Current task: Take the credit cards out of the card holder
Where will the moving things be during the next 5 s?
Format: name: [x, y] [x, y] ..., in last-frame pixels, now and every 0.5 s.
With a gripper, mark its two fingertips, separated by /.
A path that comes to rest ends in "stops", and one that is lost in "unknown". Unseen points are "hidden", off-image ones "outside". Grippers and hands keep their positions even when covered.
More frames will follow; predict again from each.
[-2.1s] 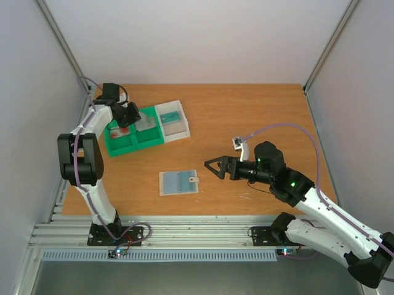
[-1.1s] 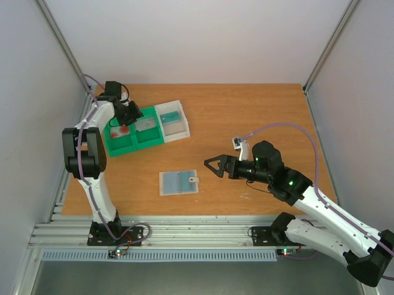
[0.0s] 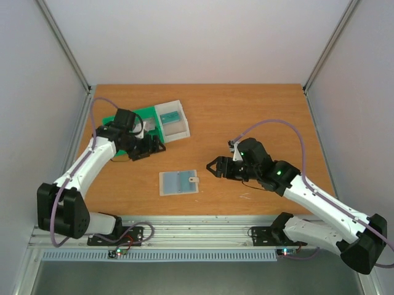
robot's left gripper: [150, 154]/[165, 149] [158, 176]/[165, 172] [161, 179]/[167, 177] [161, 184]/[165, 182] [162, 185]/[165, 183] [162, 185]/[165, 184] [162, 185]/[165, 184] [163, 185]/[166, 183] [159, 179]/[164, 176] [159, 179]/[164, 176] [161, 180]/[166, 178]
robot's right gripper: [207, 171]/[219, 166] [191, 181]/[199, 178] [184, 185]/[192, 181] [186, 186]/[194, 183] [186, 186]/[194, 183] [182, 184]/[190, 182] [177, 183]/[185, 180] [170, 184]/[177, 182] [165, 185]/[173, 182] [166, 187]/[173, 185] [182, 186]/[190, 183]

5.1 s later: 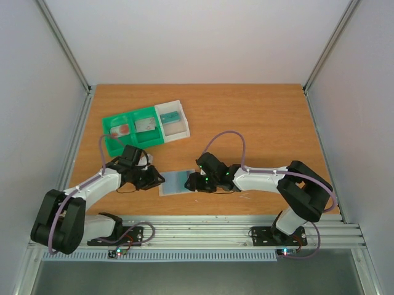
beige card holder: [177, 183] [177, 183] [177, 183] [177, 183] [177, 183] [176, 182] [175, 182] [174, 182] [172, 181] [172, 181] [169, 179]
teal credit card: [185, 181] [185, 181] [185, 181] [184, 181] [184, 181] [183, 181] [182, 181] [180, 180] [178, 180] [178, 180] [173, 179]
robot's left gripper: [162, 182]/[165, 180] [162, 183]/[165, 182] [162, 185]/[165, 183] [162, 184]/[165, 183] [162, 185]/[165, 184] [162, 186]/[165, 185] [163, 186]/[165, 185] [163, 186]/[165, 185] [163, 186]/[165, 185] [161, 186]/[164, 185] [152, 180]/[159, 176]
robot's right gripper: [186, 188]/[195, 185] [185, 187]/[194, 184] [184, 186]/[192, 184] [180, 184]/[188, 182] [184, 185]/[192, 182] [182, 184]/[190, 182] [181, 184]/[188, 183] [180, 184]/[187, 182] [176, 182]/[182, 181] [171, 181]/[178, 179] [166, 179]/[172, 177]

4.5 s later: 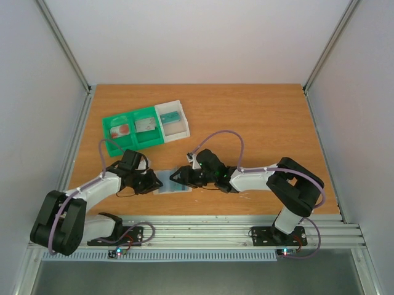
beige card holder: [172, 181] [169, 179] [165, 176] [165, 176] [166, 176] [173, 177] stops
teal credit card: [178, 180] [172, 179] [169, 177] [162, 176] [160, 175] [166, 176] [166, 176] [166, 176] [168, 176] [172, 175] [176, 171]
robot's left gripper: [161, 186]/[163, 185] [151, 179]/[158, 175] [143, 176]/[151, 169] [143, 179]/[150, 174] [149, 179]/[155, 175] [159, 184]/[164, 181] stops
robot's right gripper: [171, 180]/[177, 179] [165, 178]/[172, 177] [159, 175]/[166, 173] [153, 169]/[160, 167] [163, 174]/[168, 173] [173, 174]/[178, 173] [173, 173]/[177, 172] [172, 174]/[174, 174] [171, 173]/[171, 173] [180, 172]/[180, 172] [184, 168]/[184, 168]

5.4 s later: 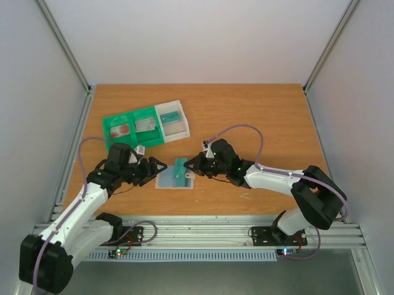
teal credit card: [180, 168] [174, 158] [174, 157] [175, 154] [174, 157] [178, 162] [179, 167] [179, 170] [177, 168] [178, 152] [177, 130]
robot's left gripper: [157, 174]/[167, 167] [163, 161]/[166, 155] [165, 163]/[167, 157] [165, 165]/[168, 158] [168, 159]/[168, 159] [171, 160]/[171, 160] [172, 168]/[172, 168] [171, 170]/[171, 170] [169, 170]/[171, 170] [152, 165]/[165, 163] [138, 169]/[156, 166]
robot's right gripper: [185, 165]/[185, 165] [179, 156]/[179, 156] [179, 154]/[179, 154] [181, 153]/[181, 153] [180, 157]/[182, 157] [191, 160]/[196, 154] [191, 169]/[195, 164] [191, 168]/[191, 167] [189, 166]/[189, 166] [190, 153]/[190, 153] [185, 131]/[185, 131]

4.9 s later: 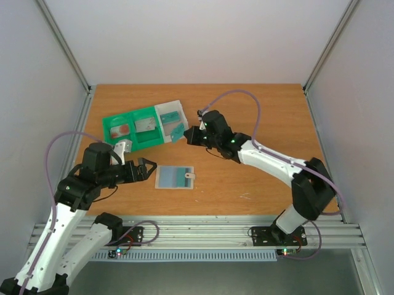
teal credit card: [178, 132] [174, 118] [169, 112] [169, 114] [170, 116] stops
robot's left gripper: [138, 168]/[157, 166] [137, 169]/[156, 168] [137, 169]/[156, 169] [138, 169]/[156, 169] [138, 169]/[157, 168] [140, 171]/[157, 167] [148, 176]/[161, 171] [152, 180]/[164, 175] [155, 180]/[165, 175] [159, 186]/[166, 182] [163, 183]/[169, 179]
robot's right gripper: [186, 133]/[186, 133] [180, 117]/[180, 117] [173, 110]/[173, 110] [172, 114]/[173, 114] [173, 117]/[177, 116] [184, 124]/[188, 123] [188, 157]/[195, 155] [182, 175]/[188, 172] [182, 179]/[187, 177] [187, 181]/[192, 179] [194, 181]/[198, 179]

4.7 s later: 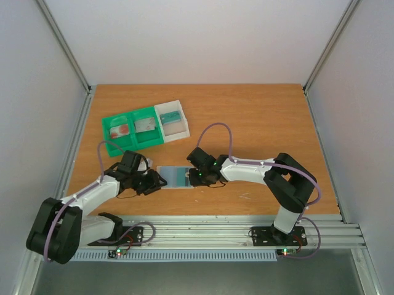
robot's left gripper: [162, 187]/[168, 183] [163, 177]/[169, 173] [163, 180]/[168, 177] [164, 185]/[168, 183] [164, 178]/[168, 176] [164, 181]/[168, 179] [165, 182]/[168, 180] [165, 182]/[168, 180] [164, 182]/[168, 180] [161, 183]/[165, 181] [161, 184]/[165, 182]
robot's right gripper: [192, 181]/[196, 179] [188, 181]/[192, 179] [184, 182]/[189, 180] [188, 181]/[192, 180] [187, 181]/[191, 180] [185, 181]/[189, 179] [185, 180]/[190, 179] [181, 180]/[186, 179] [180, 179]/[185, 178] [185, 180]/[190, 179] [184, 180]/[189, 179]

